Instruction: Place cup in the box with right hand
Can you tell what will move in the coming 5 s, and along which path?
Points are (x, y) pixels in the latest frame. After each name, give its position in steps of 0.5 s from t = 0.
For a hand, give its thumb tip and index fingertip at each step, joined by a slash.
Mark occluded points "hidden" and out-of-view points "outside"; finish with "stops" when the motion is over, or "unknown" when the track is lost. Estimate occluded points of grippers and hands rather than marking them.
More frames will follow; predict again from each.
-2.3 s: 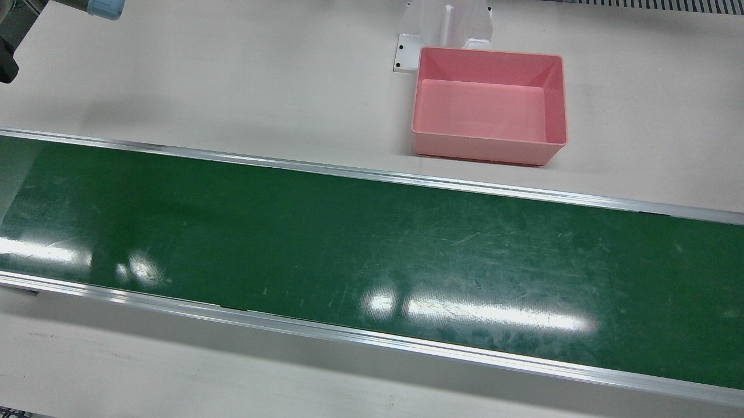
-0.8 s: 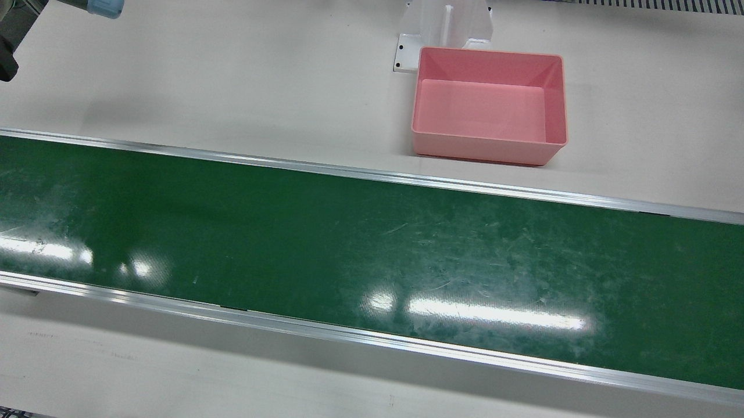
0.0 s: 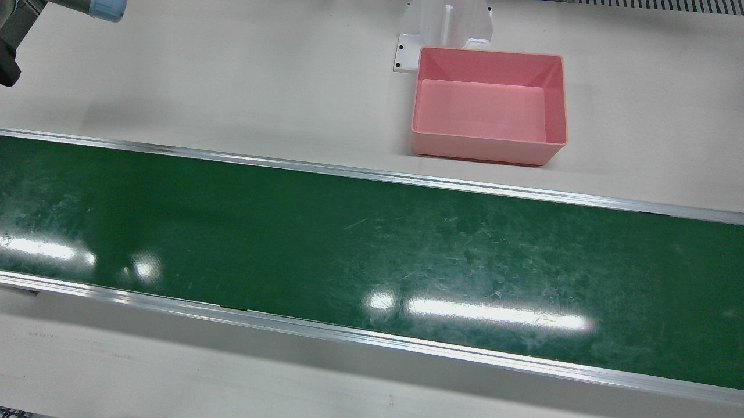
light blue plastic cup: hidden hidden hidden hidden hidden hidden (740, 299) (721, 293) (701, 288) (678, 283) (649, 279)
white five-fingered robot hand: outside outside outside outside outside (11, 107)/(0, 201) (47, 117)/(0, 215) (47, 111)/(0, 208) (47, 105)/(0, 202) stops

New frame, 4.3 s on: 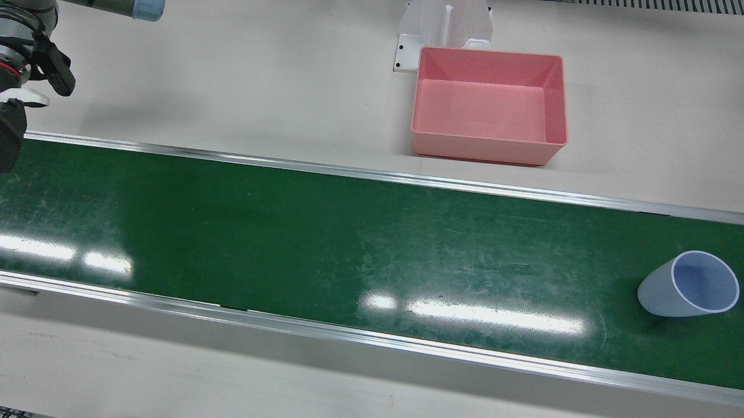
light blue plastic cup: (689, 284) (659, 280) (630, 276) (599, 272) (569, 268) (539, 263) (511, 259) (482, 255) (453, 251) (422, 247) (392, 243)
white five-fingered robot hand: (48, 101)/(0, 197) (49, 100)/(0, 196) (49, 99)/(0, 196) (52, 102)/(0, 199) (58, 111)/(0, 208) (62, 117)/(0, 217) (66, 122)/(0, 224) (68, 124)/(0, 228) (71, 124)/(1, 229) (83, 135)/(13, 237) (95, 147)/(26, 244)

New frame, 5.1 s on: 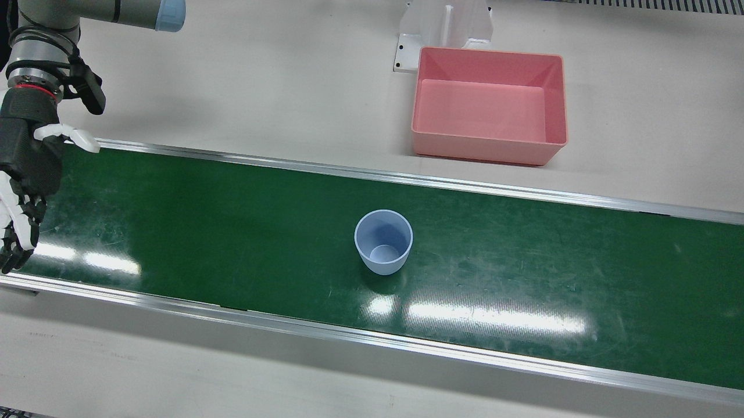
light blue plastic cup: (384, 242) (356, 238) (328, 234) (300, 230) (274, 227) (247, 224) (223, 220) (199, 217) (180, 214) (163, 210) (162, 195)
white five-fingered robot hand: (98, 150)/(29, 246) (125, 143)/(54, 245) (152, 136)/(80, 244) (177, 132)/(105, 245) (195, 141)/(129, 248) (211, 150)/(151, 253) (210, 156)/(148, 258) (209, 162)/(146, 262) (203, 172)/(149, 261) (194, 185)/(153, 257) (197, 184)/(172, 241)

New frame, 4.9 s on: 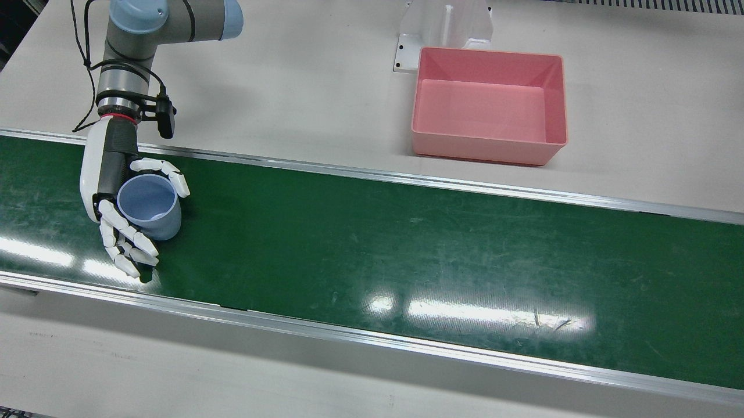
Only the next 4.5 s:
light blue plastic cup: (150, 207) (212, 148) (275, 90) (337, 31) hidden hidden hidden (438, 38) (454, 57) (484, 93)
white five-fingered robot hand: (186, 195)/(157, 254) (242, 140)/(232, 186) (297, 86)/(308, 117) (353, 31)/(383, 49) (395, 9)/(423, 14) (421, 3)/(450, 5) (435, 7)/(469, 15) (449, 12)/(489, 25) (438, 16)/(474, 45) (405, 21)/(430, 76)

